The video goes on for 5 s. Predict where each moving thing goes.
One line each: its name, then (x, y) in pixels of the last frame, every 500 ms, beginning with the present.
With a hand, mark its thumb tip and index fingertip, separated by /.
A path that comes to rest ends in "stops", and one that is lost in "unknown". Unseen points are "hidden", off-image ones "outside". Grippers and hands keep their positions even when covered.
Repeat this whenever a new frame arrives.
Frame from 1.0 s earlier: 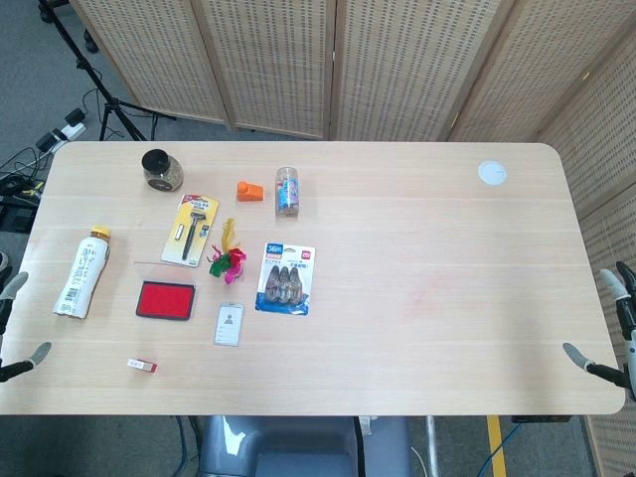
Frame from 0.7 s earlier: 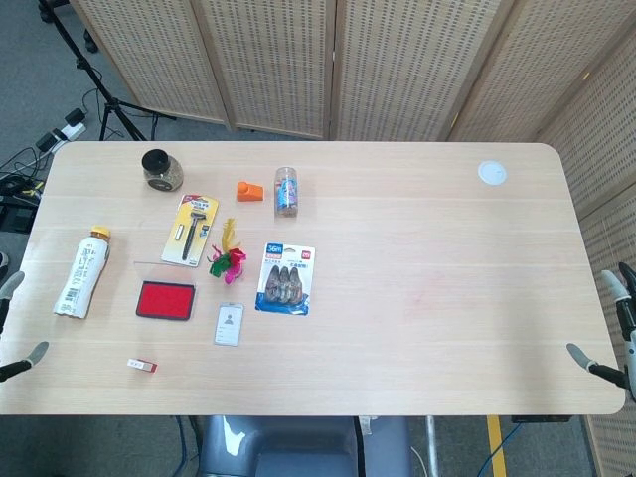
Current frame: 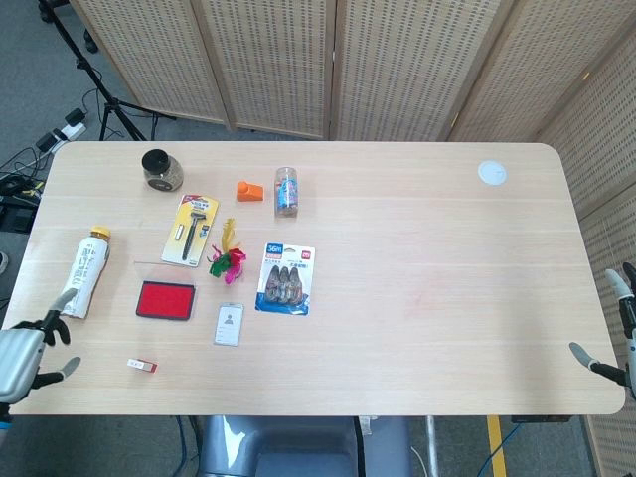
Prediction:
small white and red stamp: (142, 366) (142, 366) (142, 366) (142, 366) (142, 366) (142, 358) (141, 339) (137, 304) (141, 291) (149, 295) (153, 295)
left robot hand: (78, 359)/(75, 290) (131, 379)/(146, 338) (136, 375)/(147, 349) (137, 372)/(144, 352) (137, 370)/(142, 356) (135, 361)/(140, 352) (133, 343)/(136, 334) (131, 307)/(134, 297) (137, 295)/(141, 284) (145, 299)/(149, 288) (149, 299)/(153, 288)

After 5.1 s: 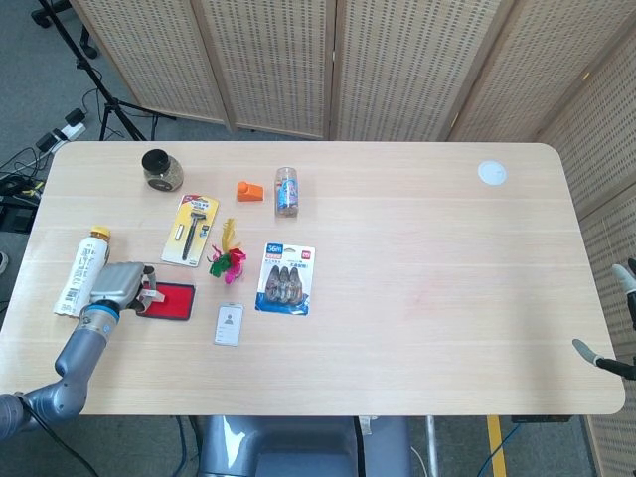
small white and red stamp: (153, 295) (154, 297) (155, 297) (154, 298) (150, 301) (148, 314) (152, 331) (155, 335) stops
left robot hand: (149, 299)/(153, 288) (151, 300)/(154, 290) (153, 300)/(155, 291) (151, 301)/(154, 291) (145, 304)/(149, 294) (142, 317)/(146, 307) (145, 335)/(150, 325) (148, 339)/(153, 329) (150, 342)/(157, 329) (151, 344)/(159, 326) (128, 335)/(130, 286)

